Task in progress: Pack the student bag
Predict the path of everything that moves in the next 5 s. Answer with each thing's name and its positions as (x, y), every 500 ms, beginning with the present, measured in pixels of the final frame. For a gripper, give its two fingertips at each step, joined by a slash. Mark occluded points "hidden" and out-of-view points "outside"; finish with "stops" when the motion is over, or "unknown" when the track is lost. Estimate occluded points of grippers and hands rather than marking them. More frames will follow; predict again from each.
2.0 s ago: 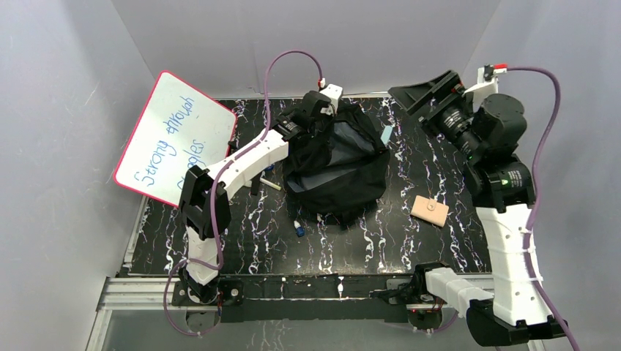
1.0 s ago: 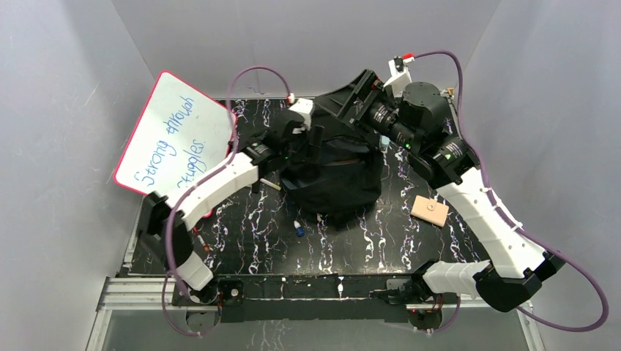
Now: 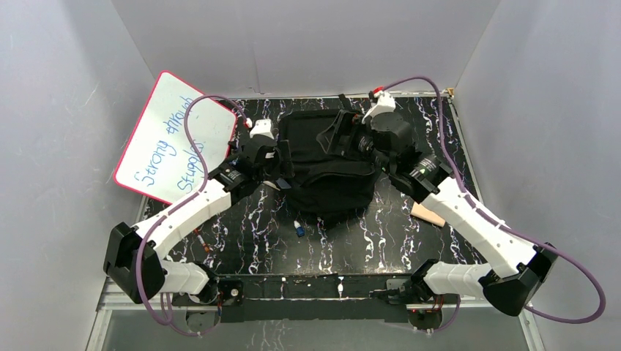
left gripper: (290, 175)/(287, 142) (289, 186)/(285, 154) (289, 180)/(284, 149) (303, 186)/(307, 156) (307, 232)/(324, 209) (319, 230)/(323, 203) (327, 220)/(328, 213) (319, 179)/(322, 174) (312, 157)/(316, 153) (309, 151)/(313, 147) (308, 151)/(311, 147)
right gripper: (317, 137)/(327, 153) (359, 124)/(357, 153) (374, 145)/(369, 178) (382, 155)/(372, 188) (393, 151)/(379, 183) (395, 156)/(379, 188) (395, 157)/(379, 190) (379, 164)/(370, 192) (353, 163)/(342, 189) (330, 177)/(332, 191) (317, 200)/(338, 199)

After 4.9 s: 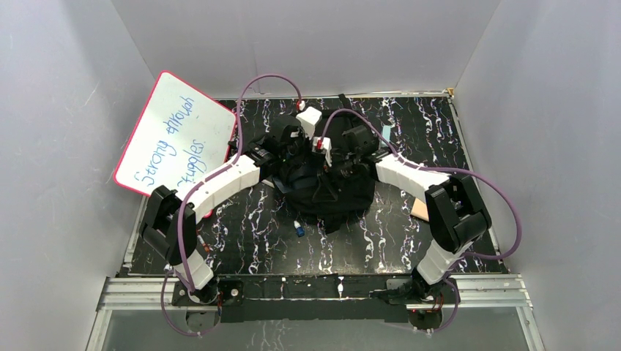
left gripper: (308, 151)/(311, 147) (307, 153)/(311, 149) (308, 161)/(313, 158) (313, 177)/(319, 172) (317, 191)/(330, 176) (317, 185)/(334, 161) (321, 187)/(337, 163) (325, 190)/(341, 166) stops
right gripper: (316, 199)/(337, 199) (318, 202)/(340, 202) (318, 208)/(342, 208) (324, 216)/(346, 218) (337, 200)/(350, 213) (368, 164)/(363, 191) (374, 153)/(368, 180) (379, 142)/(373, 169) (381, 150)/(375, 178) (377, 157)/(372, 187) (359, 167)/(356, 198)

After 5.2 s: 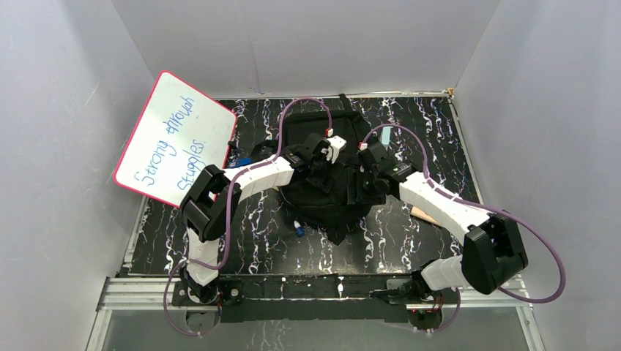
left gripper: (326, 190)/(341, 169) (328, 184)/(336, 174) (331, 184)/(342, 165) (325, 180)/(338, 153) (300, 173)/(303, 140) (294, 176)/(295, 143) (295, 176)/(296, 143) (296, 177)/(297, 144) (297, 177)/(298, 144) (296, 171)/(299, 139) (295, 156)/(302, 127)
right gripper: (349, 172)/(347, 204) (357, 177)/(353, 210) (373, 150)/(368, 182) (384, 124)/(378, 156) (370, 125)/(371, 154) (351, 143)/(360, 163) (348, 149)/(359, 167) (345, 155)/(358, 172) (345, 156)/(360, 173) (350, 155)/(361, 174) (357, 156)/(360, 180)

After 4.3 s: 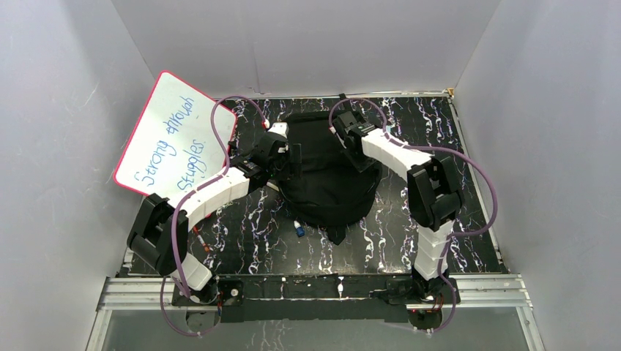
left gripper: (297, 177)/(298, 144) (296, 162)/(301, 132) (295, 147)/(304, 120) (294, 133)/(305, 111) (292, 125)/(299, 117) (287, 131)/(291, 122) (279, 145)/(281, 128) (275, 148)/(276, 124) (277, 139)/(274, 111) (278, 137)/(275, 107) (278, 142)/(277, 111)
right gripper: (346, 155)/(361, 172) (354, 155)/(360, 177) (362, 156)/(360, 183) (369, 159)/(361, 188) (374, 172)/(370, 190) (380, 163)/(378, 178) (388, 138)/(387, 154) (390, 117)/(386, 137) (385, 100)/(377, 126) (377, 98)/(368, 124) (367, 114)/(361, 132)

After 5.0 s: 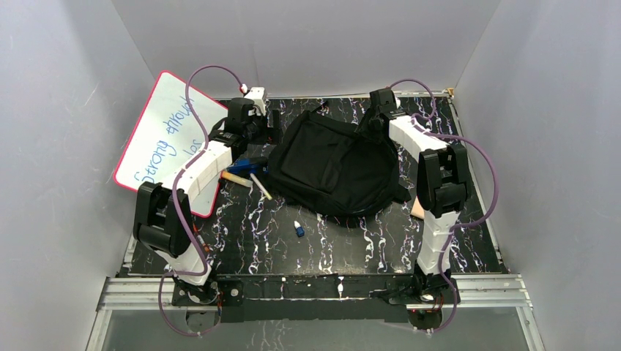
black backpack: (335, 165) (335, 165) (335, 165) (336, 167) (337, 169) (338, 172) (338, 174) (338, 175) (340, 175) (340, 178) (340, 181)
left gripper: (278, 143)/(278, 112) (278, 143)/(278, 112) (278, 143)/(278, 112) (278, 145)/(278, 115) (278, 148)/(278, 118) (299, 149)/(304, 122) (330, 150)/(339, 128) (350, 148)/(357, 131) (367, 145)/(371, 134) (365, 146)/(371, 134) (358, 148)/(366, 133)
right gripper: (367, 114)/(361, 133) (367, 115)/(362, 133) (368, 115)/(363, 133) (377, 124)/(376, 135) (385, 133)/(389, 137) (385, 135)/(389, 140) (383, 134)/(385, 140) (383, 135)/(385, 142) (383, 137)/(385, 143) (387, 142)/(389, 148) (392, 149)/(394, 155)

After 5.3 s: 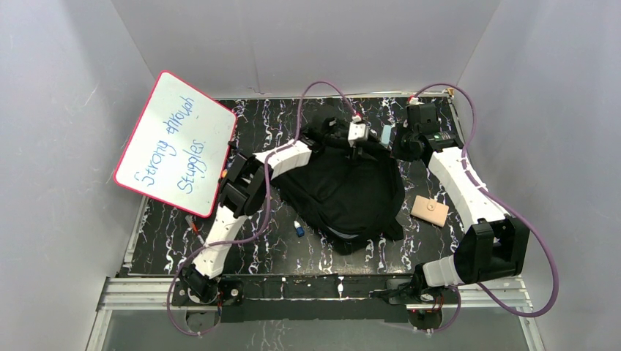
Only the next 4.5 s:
black backpack: (341, 182) (342, 183) (343, 183) (343, 175) (342, 165) (339, 167) (336, 171) (338, 167) (341, 163) (343, 159)
left gripper: (369, 153)/(375, 140) (377, 153)/(381, 144) (385, 154)/(387, 148) (382, 145)/(385, 140) (378, 133)/(381, 129) (359, 135)/(364, 130) (337, 139)/(343, 135) (333, 151)/(338, 142) (329, 164)/(334, 149) (325, 176)/(330, 157)
right gripper: (393, 151)/(395, 157) (393, 151)/(395, 157) (393, 151)/(395, 157) (394, 153)/(396, 159) (395, 155)/(397, 161) (393, 156)/(395, 162) (391, 158)/(393, 164) (395, 148)/(398, 153) (400, 137)/(403, 142) (405, 126)/(408, 131)

